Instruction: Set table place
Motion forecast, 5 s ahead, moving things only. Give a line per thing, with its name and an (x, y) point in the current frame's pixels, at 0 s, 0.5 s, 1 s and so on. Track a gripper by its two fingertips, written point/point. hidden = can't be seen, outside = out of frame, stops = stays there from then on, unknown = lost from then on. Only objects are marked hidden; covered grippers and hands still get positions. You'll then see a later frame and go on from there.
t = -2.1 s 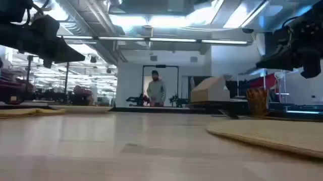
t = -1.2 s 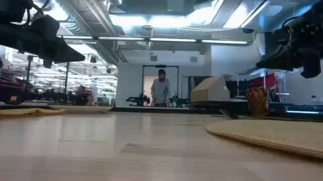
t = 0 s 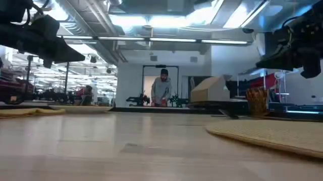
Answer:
yellow cloth napkin: (26, 113) (26, 113) (26, 113) (26, 113) (26, 113) (26, 113) (26, 113) (26, 113) (30, 113) (45, 117) (58, 123)
left gripper: (85, 59)/(85, 57) (85, 59)/(85, 57) (86, 55)/(86, 53) (91, 33)/(91, 31) (68, 47)/(69, 45) (34, 77)/(36, 76) (6, 99)/(8, 97) (0, 108)/(1, 107) (4, 112)/(8, 111) (74, 113)/(77, 113) (112, 114)/(116, 113)
right gripper: (256, 66)/(256, 64) (256, 66)/(256, 64) (256, 66)/(256, 64) (256, 66)/(256, 64) (256, 66)/(256, 64) (256, 66)/(256, 64) (256, 66)/(256, 64) (255, 59)/(255, 57) (258, 45)/(258, 43) (260, 32)/(260, 30) (260, 28)/(260, 26)

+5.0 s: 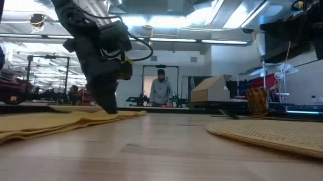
yellow cloth napkin: (58, 123) (61, 124) (61, 124) (78, 124) (141, 124) (141, 124) (141, 124) (141, 124) (142, 124) (143, 124) (145, 123)
left gripper: (112, 114)/(116, 113) (114, 81)/(116, 80) (32, 101)/(38, 100) (79, 121)/(85, 121) (155, 108)/(158, 106) (147, 90)/(150, 88) (126, 86)/(131, 83) (100, 86)/(107, 83) (90, 108)/(104, 99) (85, 135)/(107, 120) (106, 134)/(121, 122)
right gripper: (260, 28)/(260, 26) (261, 25)/(261, 23) (265, 20)/(265, 18) (267, 16)/(267, 14) (266, 16)/(266, 14) (262, 15)/(262, 13) (266, 8)/(266, 6) (261, 11)/(261, 9) stops

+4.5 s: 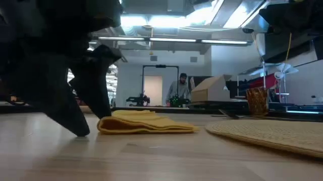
yellow cloth napkin: (143, 124) (145, 123) (147, 118) (152, 92) (156, 68) (158, 61) (154, 77) (147, 88) (142, 94) (137, 98) (136, 103)
left gripper: (85, 135)/(107, 120) (106, 134)/(121, 122) (126, 122)/(134, 114) (140, 67)/(147, 63) (151, 19)/(157, 18) (151, 4)/(157, 4) (159, 25)/(163, 23) (154, 49)/(157, 47) (147, 60)/(150, 58) (142, 68)/(144, 67) (142, 81)/(144, 79)
right gripper: (259, 13)/(259, 11) (259, 13)/(259, 11) (260, 12)/(260, 10) (262, 10)/(262, 8) (264, 7)/(264, 5) (268, 4)/(268, 2) stops

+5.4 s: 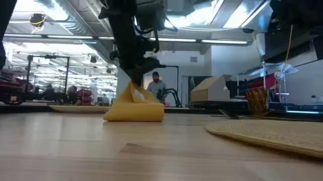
left gripper: (139, 86)/(141, 85) (129, 99)/(131, 97) (130, 98)/(132, 97) (126, 98)/(129, 99) (114, 99)/(117, 98) (119, 102)/(122, 101) (128, 100)/(130, 99) (128, 99)/(130, 98) (126, 94)/(129, 92) (126, 90)/(129, 89) (132, 99)/(135, 98)

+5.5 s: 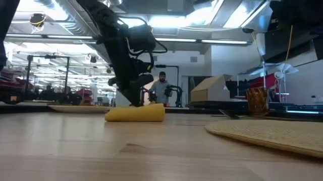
left gripper: (137, 108)/(140, 107) (135, 106)/(138, 105) (131, 104)/(134, 103) (119, 96)/(122, 95) (116, 102)/(121, 101) (115, 106)/(123, 104) (115, 107)/(124, 105) (115, 109)/(125, 107) (116, 109)/(126, 108) (117, 109)/(126, 108) (123, 107)/(128, 106)

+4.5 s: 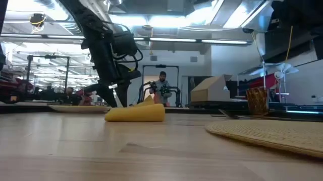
left gripper: (116, 109)/(126, 108) (123, 107)/(128, 106) (128, 100)/(130, 99) (128, 100)/(130, 99) (126, 101)/(128, 100) (123, 102)/(125, 101) (120, 102)/(124, 101) (119, 105)/(125, 104) (117, 108)/(125, 108) (119, 109)/(126, 109) (127, 106)/(131, 105)

